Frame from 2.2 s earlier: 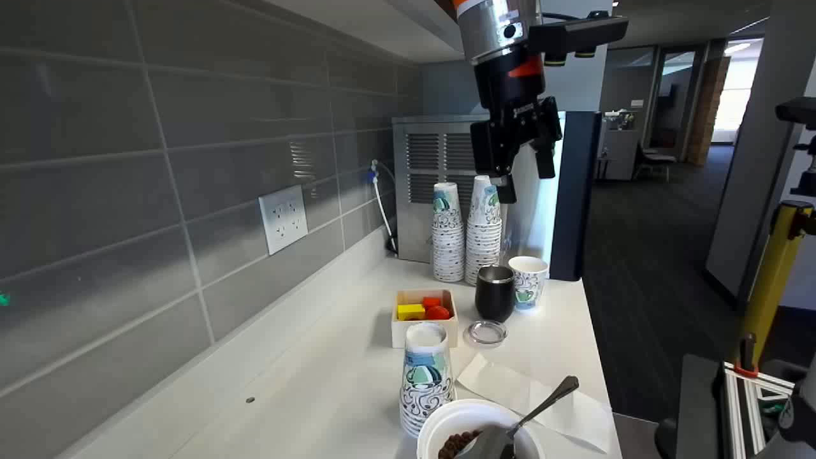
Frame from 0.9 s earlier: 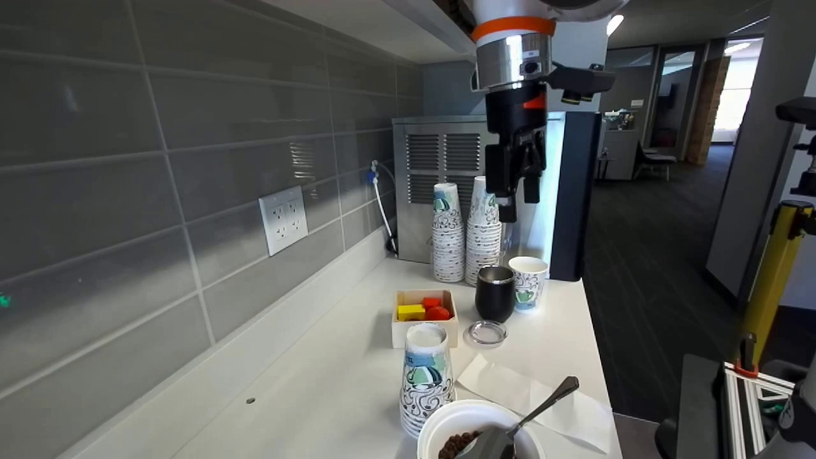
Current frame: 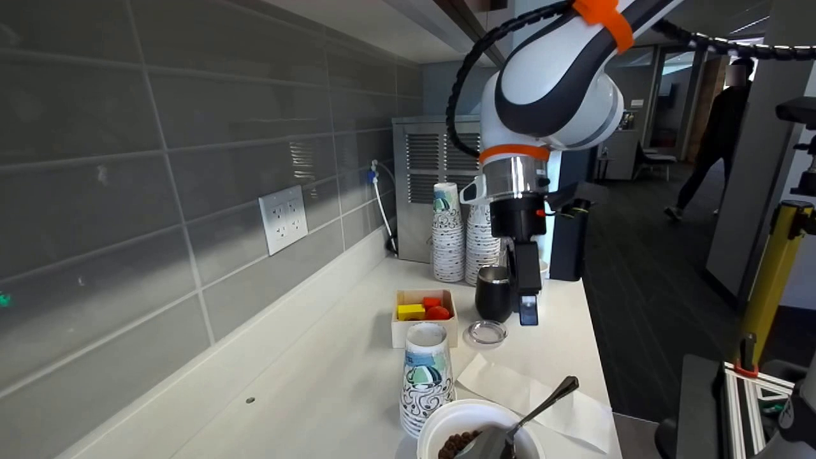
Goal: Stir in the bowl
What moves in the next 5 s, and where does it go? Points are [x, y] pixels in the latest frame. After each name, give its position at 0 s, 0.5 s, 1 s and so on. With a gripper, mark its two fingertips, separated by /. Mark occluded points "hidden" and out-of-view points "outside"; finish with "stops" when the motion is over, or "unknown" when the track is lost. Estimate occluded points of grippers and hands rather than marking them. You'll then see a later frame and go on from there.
large metal spoon: [506, 432] [506, 432] [506, 432] [506, 432] [507, 433] [510, 429] [517, 410] [526, 389] [529, 394] [526, 405] [509, 409]
gripper: [521, 311]/[530, 324] [535, 362]/[549, 377] [554, 387]/[569, 401] [573, 403]/[586, 414] [581, 413]/[585, 417] [579, 407]/[580, 407] [593, 370]/[593, 371] [595, 353]/[595, 354] [596, 358]/[596, 360] [587, 359]/[588, 361] [567, 361]/[568, 363]

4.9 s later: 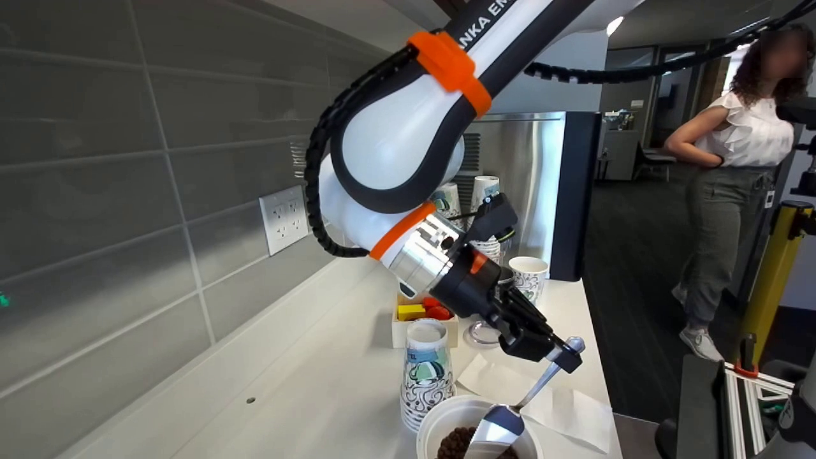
large metal spoon: [515, 412] [503, 400] [513, 389] [525, 396] [519, 406] [517, 397] [514, 388] [519, 389] [513, 403] [480, 401] [493, 380]
white bowl of coffee beans: [479, 445] [476, 440] [472, 433] [472, 434] [472, 435] stops
gripper: [574, 360]/[574, 362] [551, 359]/[552, 361] [563, 346]/[564, 348] [584, 344]/[585, 346] [549, 363]/[550, 365] [531, 359]/[532, 361] [550, 343]/[550, 346] [567, 336]/[568, 338] [559, 346]/[560, 347] [531, 352]/[532, 353] [540, 334]/[541, 336]

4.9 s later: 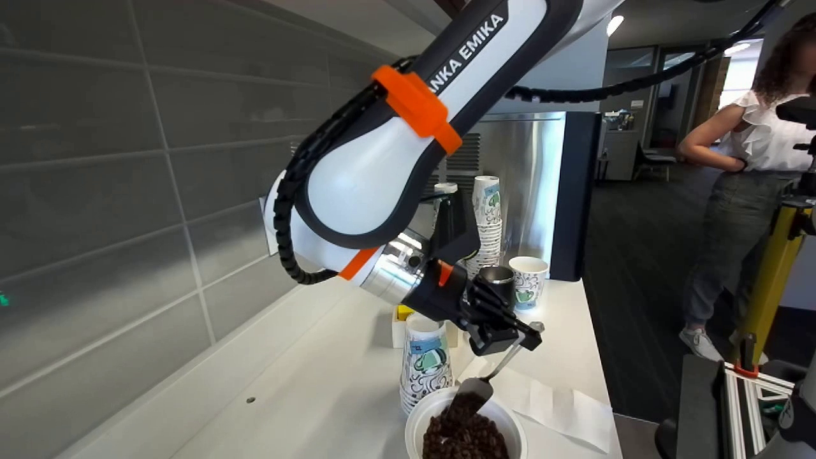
large metal spoon: [483, 381] [516, 378] [518, 395] [488, 397] [495, 387] [505, 379] [486, 386] [468, 388] [468, 404] [465, 414] [462, 423]
white bowl of coffee beans: [465, 436] [467, 435] [472, 435] [466, 436] [468, 434] [469, 432] [466, 433] [455, 436] [450, 437] [443, 439] [439, 440]
gripper: [534, 338]/[535, 340] [563, 326]/[564, 328] [562, 338]/[563, 340] [531, 351]/[532, 353] [537, 344]/[537, 346] [554, 331]/[555, 333] [530, 345]/[531, 347] [523, 346]/[524, 347] [541, 367]/[542, 368] [534, 388]/[535, 389] [531, 383]/[539, 398]

